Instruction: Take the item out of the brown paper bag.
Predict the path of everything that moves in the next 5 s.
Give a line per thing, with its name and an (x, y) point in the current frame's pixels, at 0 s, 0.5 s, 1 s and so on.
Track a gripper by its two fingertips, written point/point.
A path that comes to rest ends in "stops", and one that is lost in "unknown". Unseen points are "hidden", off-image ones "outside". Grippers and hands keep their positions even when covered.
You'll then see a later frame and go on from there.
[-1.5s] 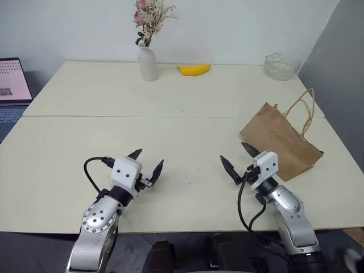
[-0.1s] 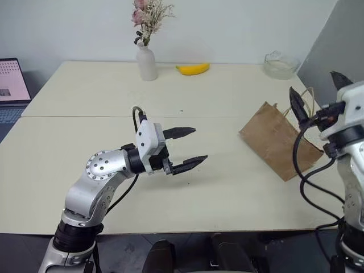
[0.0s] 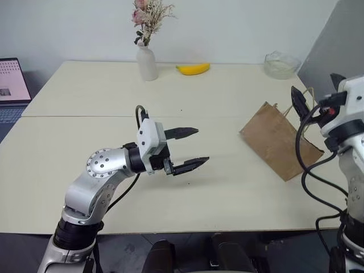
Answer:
brown paper bag: (282, 140) (280, 138) (279, 135) (245, 116) (197, 111) (179, 135) (178, 134) (176, 129) (179, 127) (181, 125) (181, 125)
left gripper: (199, 130)/(210, 157) (202, 131)/(212, 158) (204, 133)/(215, 160) (186, 138)/(201, 161) (160, 147)/(179, 163) (148, 154)/(169, 169) (152, 154)/(173, 169) (154, 151)/(176, 167) (156, 152)/(177, 169) (159, 154)/(179, 171) (160, 153)/(181, 171)
right gripper: (330, 73)/(292, 86) (318, 83)/(297, 96) (306, 93)/(302, 105) (254, 72)/(252, 77) (188, 71)/(187, 74) (163, 96)/(163, 99) (161, 93)/(161, 97) (159, 89)/(159, 93) (163, 86)/(163, 99) (168, 83)/(167, 105) (176, 80)/(177, 106)

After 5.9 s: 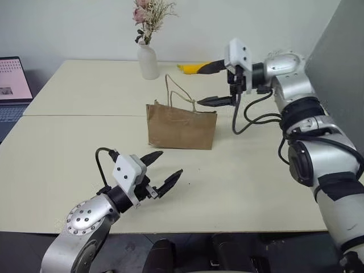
brown paper bag: (181, 125) (181, 125) (181, 125) (181, 126) (181, 131) (181, 145) (181, 161) (185, 163) stops
left gripper: (163, 151)/(183, 169) (154, 138)/(172, 155) (147, 118)/(159, 129) (153, 85)/(153, 87) (165, 105)/(166, 107) (167, 128)/(168, 131) (161, 143)/(162, 155) (161, 188)/(155, 212) (172, 188)/(166, 211) (183, 189)/(177, 210) (176, 169)/(178, 191)
right gripper: (196, 72)/(196, 102) (220, 104)/(211, 128) (230, 137)/(221, 148) (235, 148)/(233, 150) (237, 157)/(232, 163) (235, 163)/(228, 172) (228, 170)/(220, 187) (226, 183)/(222, 217) (227, 185)/(223, 219) stops

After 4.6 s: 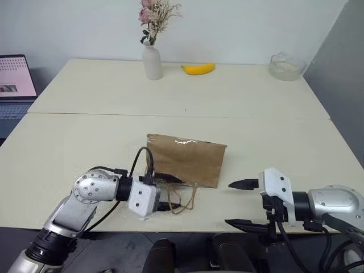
brown paper bag: (185, 163) (185, 163) (185, 163) (189, 162) (188, 153) (187, 152) (182, 142) (184, 151) (187, 152) (189, 152) (192, 148)
left gripper: (183, 182)/(181, 205) (174, 165)/(177, 188) (183, 183)/(183, 202) (192, 169)/(192, 172) (189, 148)/(189, 151) (189, 146)/(189, 148) (183, 101)/(184, 103) (188, 117)/(189, 119) (208, 139)/(208, 141) (211, 137)/(212, 139) (203, 127)/(204, 129)
right gripper: (228, 186)/(224, 220) (226, 187)/(223, 221) (221, 186)/(218, 221) (205, 191)/(205, 227) (186, 191)/(185, 224) (185, 205)/(185, 211) (189, 204)/(189, 206) (208, 170)/(204, 196) (231, 149)/(225, 180) (234, 151)/(231, 187) (225, 167)/(222, 191)

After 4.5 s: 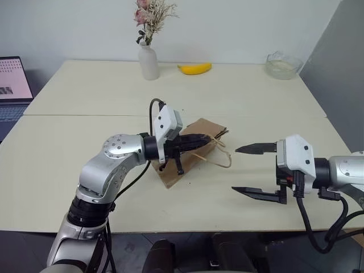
brown paper bag: (189, 152) (192, 148) (195, 143) (196, 143) (196, 140) (200, 148) stops
left gripper: (211, 137)/(212, 139) (203, 127)/(204, 129) (196, 117)/(196, 119) (188, 105)/(189, 107) (195, 108)/(196, 111) (202, 117)/(203, 120) (202, 117)/(202, 120) (200, 109)/(201, 111) (198, 94)/(199, 97) (200, 97)/(201, 100) (197, 97)/(198, 100)
right gripper: (234, 151)/(231, 187) (225, 167)/(222, 191) (215, 183)/(214, 195) (207, 199)/(207, 201) (204, 189)/(202, 197) (211, 183)/(207, 210) (207, 163)/(194, 185) (203, 151)/(186, 167) (200, 145)/(185, 162) (192, 144)/(178, 160) (184, 142)/(176, 158)

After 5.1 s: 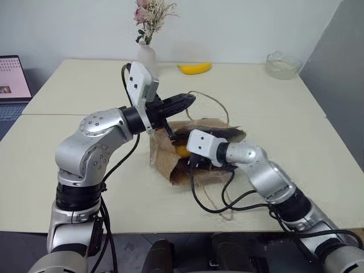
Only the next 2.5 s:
brown paper bag: (196, 150) (191, 146) (187, 143) (184, 143) (180, 141) (178, 135)
yellow-orange mango: (192, 150) (219, 132) (246, 123) (268, 140) (267, 135) (267, 135)
left gripper: (195, 96)/(196, 98) (192, 97)/(193, 99) (190, 99)/(190, 101) (185, 100)/(187, 103) (165, 97)/(172, 105) (131, 89)/(151, 106)
right gripper: (187, 142)/(180, 159) (216, 121)/(207, 143) (244, 110)/(235, 133) (262, 129)/(254, 146) (247, 111)/(233, 137) (242, 111)/(226, 134)

